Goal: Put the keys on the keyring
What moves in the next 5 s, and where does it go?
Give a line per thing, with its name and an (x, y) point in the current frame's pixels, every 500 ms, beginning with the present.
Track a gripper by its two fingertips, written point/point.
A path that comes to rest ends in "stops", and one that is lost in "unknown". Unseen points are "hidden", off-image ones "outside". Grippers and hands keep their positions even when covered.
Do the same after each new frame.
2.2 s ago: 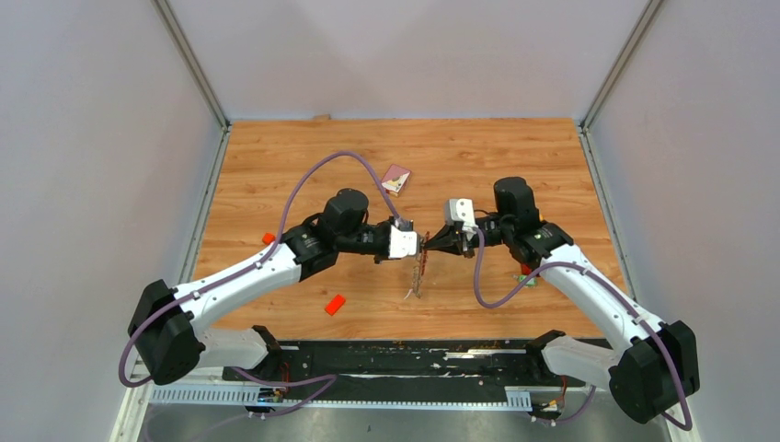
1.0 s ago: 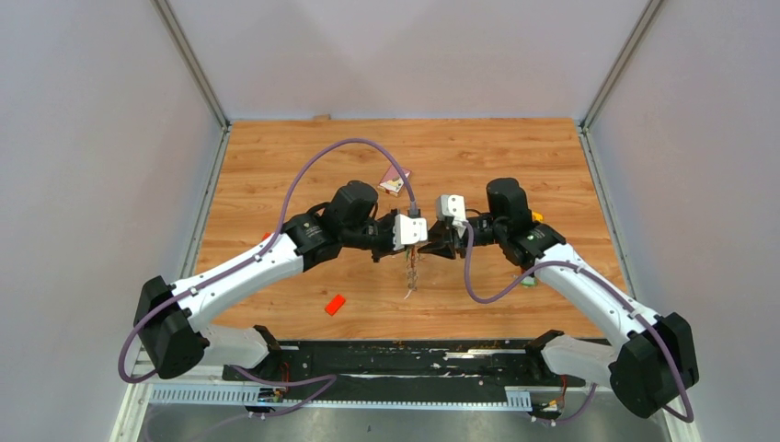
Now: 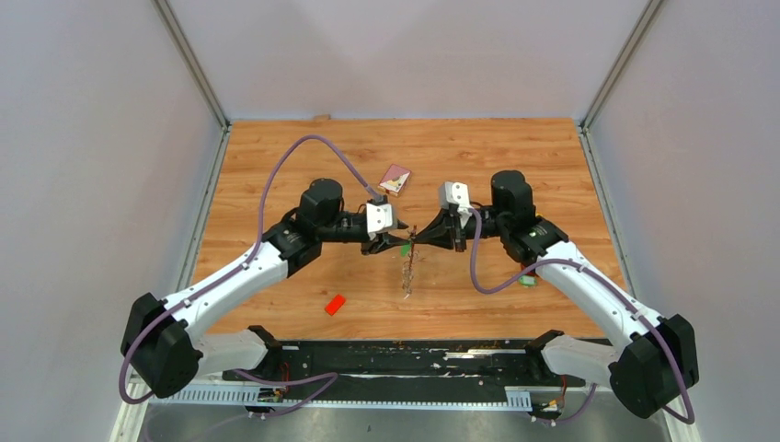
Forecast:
robot's left gripper: (408, 229)/(409, 242) (414, 236)/(414, 245) (413, 241)/(413, 241) (411, 236)/(411, 236) (406, 244)/(406, 244) (408, 244)/(408, 244) (409, 244)/(409, 244) (401, 238)/(402, 251) (407, 241)/(406, 250) (411, 248)/(411, 248) (411, 248)/(411, 248)
robot's right gripper: (414, 239)/(414, 238) (415, 237)/(415, 236) (416, 237)/(415, 236) (419, 234)/(419, 223) (416, 241)/(416, 228) (411, 245)/(410, 238) (410, 243)/(410, 242) stops

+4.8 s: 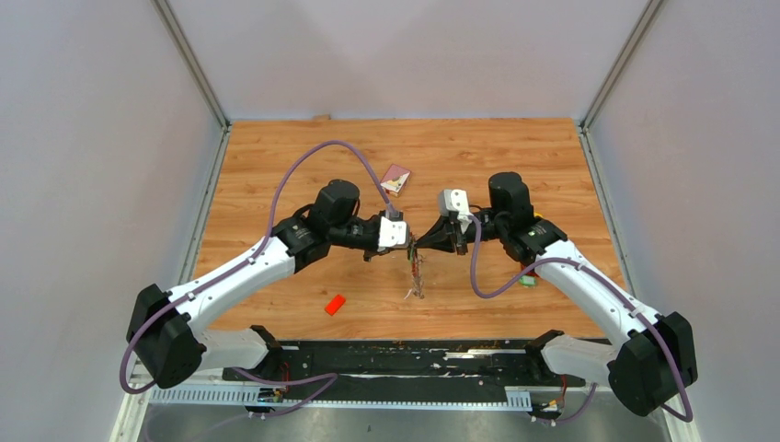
metal keyring with keys and coloured tags: (417, 265) (420, 267) (423, 264) (420, 261) (420, 247) (418, 254) (418, 264) (415, 264) (411, 260) stops
robot's left gripper: (411, 248)/(411, 248) (411, 247)/(411, 247) (412, 245)/(412, 245) (411, 242)/(411, 242) (418, 251)/(417, 253) (396, 225)/(398, 239) (413, 246)/(413, 255) (418, 250)/(418, 250) (414, 244)/(414, 244) (405, 238)/(405, 238) (406, 243)/(406, 243)
robot's right gripper: (416, 244)/(416, 243) (416, 242)/(416, 241) (417, 238)/(417, 237) (416, 232)/(416, 231) (417, 220)/(417, 219) (418, 229)/(418, 229) (418, 245)/(418, 244) (418, 247)/(418, 246) (418, 243)/(418, 242) (420, 243)/(420, 226) (416, 244)/(415, 232)

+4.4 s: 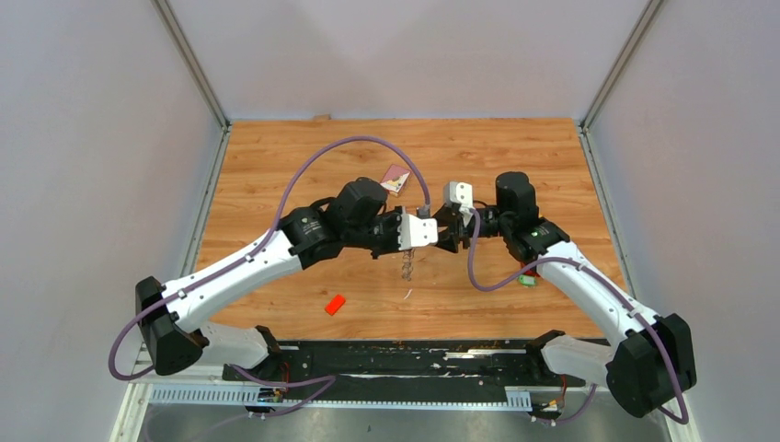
metal keyring with keys and coloured tags: (408, 256) (409, 260) (410, 263) (411, 266) (414, 270) (420, 267) stops
robot's left gripper: (408, 238)/(408, 238) (405, 240)/(405, 240) (409, 246)/(409, 246) (409, 246)/(409, 246) (400, 238)/(402, 249) (408, 244)/(407, 254) (413, 249)/(413, 249) stops
robot's right gripper: (420, 240)/(421, 227) (418, 244)/(417, 230) (413, 245)/(412, 237) (411, 245)/(411, 244) (413, 246)/(413, 246) (416, 246)/(416, 245) (416, 244)/(416, 243) stops

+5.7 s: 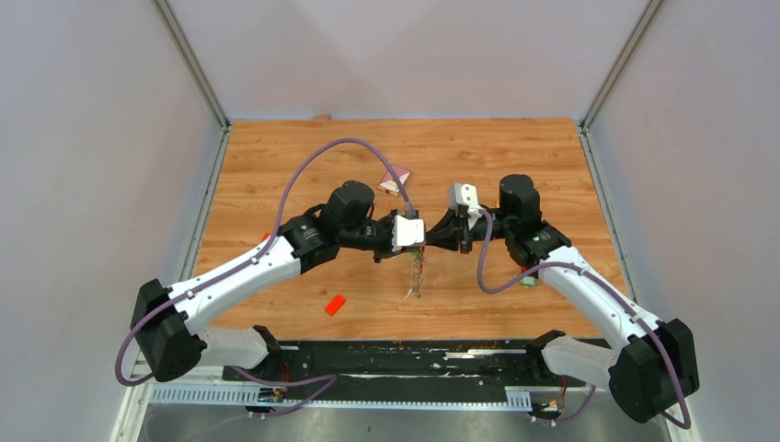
metal keyring with keys and coloured tags: (418, 266) (417, 264) (415, 260) (400, 261) (393, 252) (378, 255) (368, 255) (372, 251) (390, 252) (400, 263) (403, 266)
robot's left gripper: (418, 244)/(418, 249) (418, 245)/(418, 245) (410, 235)/(410, 235) (398, 240)/(398, 240) (383, 238)/(383, 238) (373, 240)/(373, 240) (358, 233)/(358, 233) (367, 233)/(367, 233) (387, 237)/(387, 237) (396, 243)/(396, 243) (397, 245)/(397, 245)
robot's right gripper: (418, 240)/(418, 240) (418, 242)/(418, 241) (420, 241)/(420, 233) (420, 244)/(419, 227) (418, 239)/(418, 223) (418, 240)/(419, 225) (419, 239)/(419, 224) (419, 238)/(420, 224) (416, 242)/(415, 230) (407, 242)/(406, 233) (402, 241)/(402, 236)

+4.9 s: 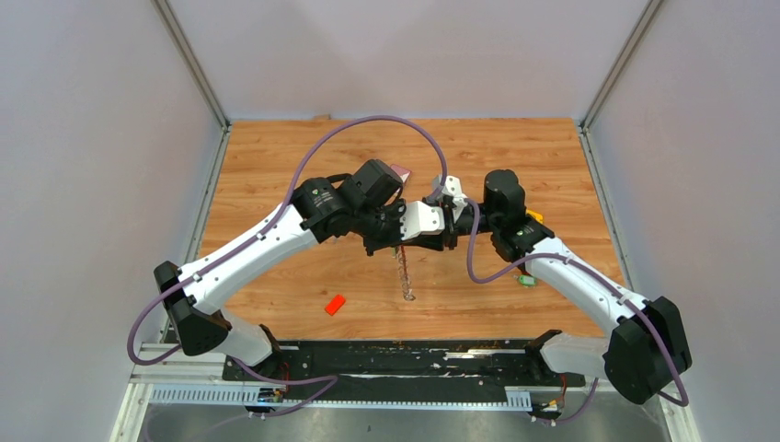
robot's left gripper: (397, 245)/(397, 245) (397, 245)/(397, 245) (398, 245)/(398, 245) (399, 244)/(399, 244) (399, 242)/(399, 242) (398, 240)/(398, 240) (400, 240)/(400, 240) (400, 241)/(400, 241) (390, 226)/(391, 236) (407, 237)/(407, 246) (411, 239)/(411, 242)

